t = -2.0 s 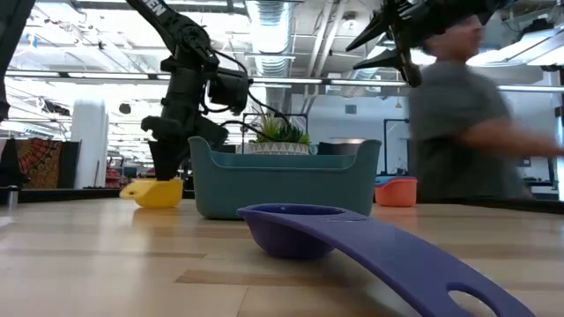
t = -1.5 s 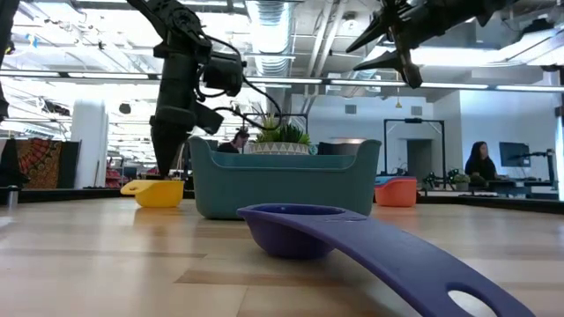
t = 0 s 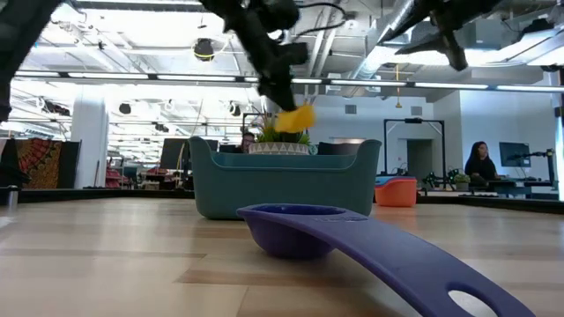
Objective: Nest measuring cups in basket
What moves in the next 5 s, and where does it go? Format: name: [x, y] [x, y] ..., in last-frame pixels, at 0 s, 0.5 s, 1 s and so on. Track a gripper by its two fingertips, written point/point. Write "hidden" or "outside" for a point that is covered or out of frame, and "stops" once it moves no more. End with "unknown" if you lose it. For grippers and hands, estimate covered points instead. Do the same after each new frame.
yellow measuring cup: [294, 119] [363, 114] [391, 132] [396, 155] [395, 158] [394, 169] [397, 177] [397, 177] [396, 178] [396, 182] [395, 183]
robot's left gripper: [296, 114]/[296, 114] [361, 113]/[361, 113] [384, 125]/[384, 125] [386, 147]/[386, 147] [385, 147]/[386, 147] [384, 146]/[387, 146] [378, 148]/[381, 148] [362, 139]/[364, 139] [346, 106]/[349, 105] [340, 106]/[343, 105] [335, 110]/[337, 110]
robot's right gripper: [387, 40]/[394, 55] [396, 34]/[403, 49] [401, 30]/[408, 45] [401, 31]/[409, 46] [402, 32]/[409, 46] [401, 32]/[409, 45] [403, 51]/[412, 63] [434, 124]/[442, 126] [401, 157]/[401, 157] [401, 177]/[402, 177] [420, 156]/[421, 157]

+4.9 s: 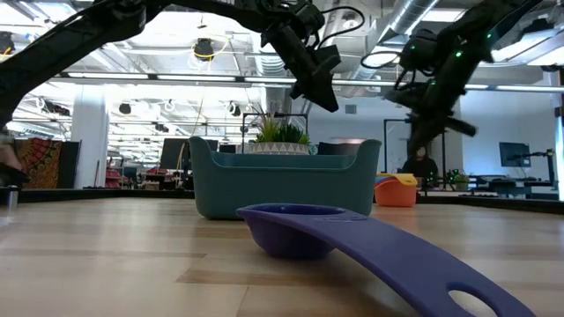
robot's left gripper: [336, 110]/[338, 109] [332, 113]/[335, 112] [319, 121]/[321, 121] [335, 127]/[336, 126] [351, 133]/[354, 133] [351, 141]/[354, 142] [342, 128]/[344, 128] [327, 96]/[329, 96] [321, 100]/[323, 100] stops
robot's right gripper: [409, 153]/[409, 153] [419, 180]/[420, 180] [376, 172]/[376, 172] [400, 142]/[401, 143] [435, 127]/[435, 127] [428, 129]/[428, 129] [394, 147]/[394, 147] [354, 158]/[354, 158] [351, 176]/[352, 176] [364, 169]/[364, 169] [352, 157]/[352, 157]

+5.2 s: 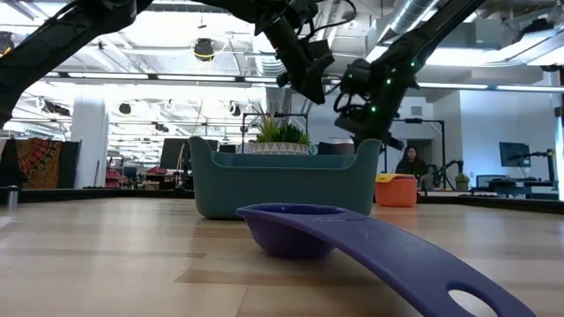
robot's left gripper: [322, 101]/[325, 101] [320, 104]/[323, 104] [329, 104]/[332, 102] [365, 133]/[367, 132] [370, 168]/[374, 168] [363, 184]/[366, 184] [364, 185]/[367, 185] [368, 186]/[371, 186] [357, 155]/[360, 155] [360, 116]/[363, 115] [302, 90]/[303, 89]
robot's right gripper: [355, 172]/[355, 172] [375, 173]/[375, 173] [391, 138]/[391, 138] [431, 157]/[432, 157] [429, 175]/[430, 175] [421, 187]/[421, 187] [399, 180]/[399, 181] [396, 176]/[396, 176] [394, 123]/[395, 123] [399, 98]/[399, 99] [398, 91]/[399, 92]

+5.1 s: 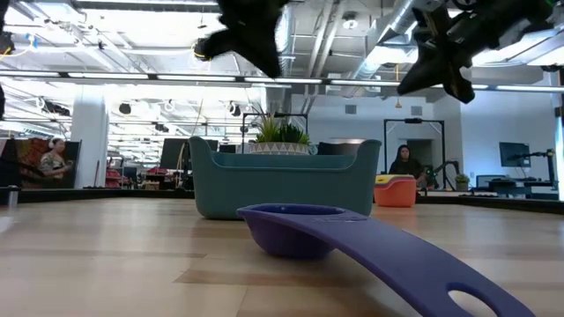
robot's left gripper: [281, 78]/[282, 77] [113, 86]/[119, 78] outside outside outside outside outside outside outside [13, 195]/outside [28, 113]/[28, 108]
robot's right gripper: [398, 90]/[399, 91] [394, 86]/[395, 88] [395, 80]/[397, 83] [397, 74]/[400, 79] [397, 73]/[400, 78] [396, 75]/[399, 80] [383, 88]/[386, 93] [377, 80]/[380, 85] [373, 73]/[376, 79] stops

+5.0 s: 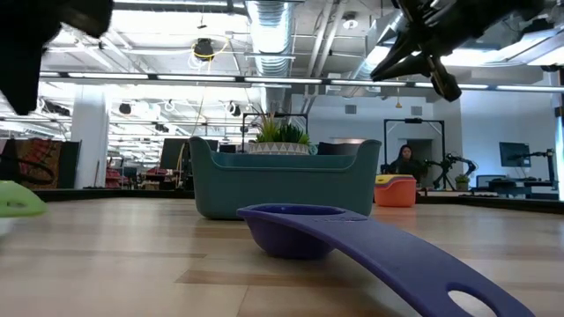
green measuring cup: [7, 201] [4, 201] [2, 197] [49, 151] [187, 90] [311, 94] [364, 110] [392, 133] [396, 160] [395, 169] [399, 180]
robot's left gripper: [28, 113]/[28, 108] outside outside outside [207, 88]/[207, 88] [311, 87]/[311, 87] [360, 109]/[360, 109] [386, 124]/[386, 124] [387, 151]/[387, 151] [384, 157]/[386, 157] [377, 151]/[381, 149]
robot's right gripper: [371, 75]/[374, 80] [368, 82]/[371, 86] [368, 81]/[371, 86] [370, 75]/[372, 80] [396, 55]/[398, 60] [426, 77]/[428, 81] [428, 89]/[431, 93] [429, 94]/[433, 98] [429, 95]/[433, 98] [428, 94]/[432, 98] [429, 105]/[433, 108]

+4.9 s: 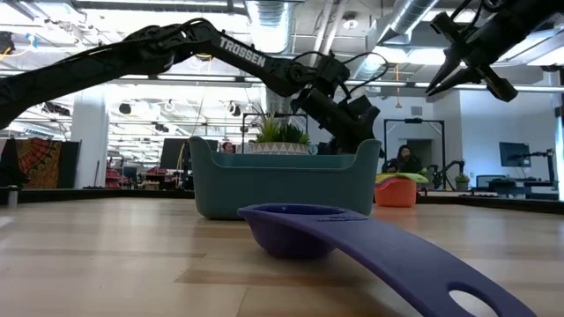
robot's left gripper: [380, 157]/[385, 155] [354, 146]/[356, 145] [345, 158]/[345, 158] [356, 163]/[356, 163] [363, 159]/[363, 159] [365, 184]/[365, 184] [375, 185]/[375, 185] [376, 186]/[376, 186] [371, 187]/[371, 187] [362, 156]/[362, 156] [368, 120]/[368, 120]
robot's right gripper: [425, 93]/[428, 96] [434, 151]/[439, 153] [423, 179]/[428, 180] [402, 171]/[406, 173] [405, 168]/[409, 170] [422, 156]/[426, 157] [410, 185]/[411, 186] [393, 182]/[394, 182] [401, 162]/[403, 164] [452, 145]/[458, 148] [491, 121]/[495, 126]

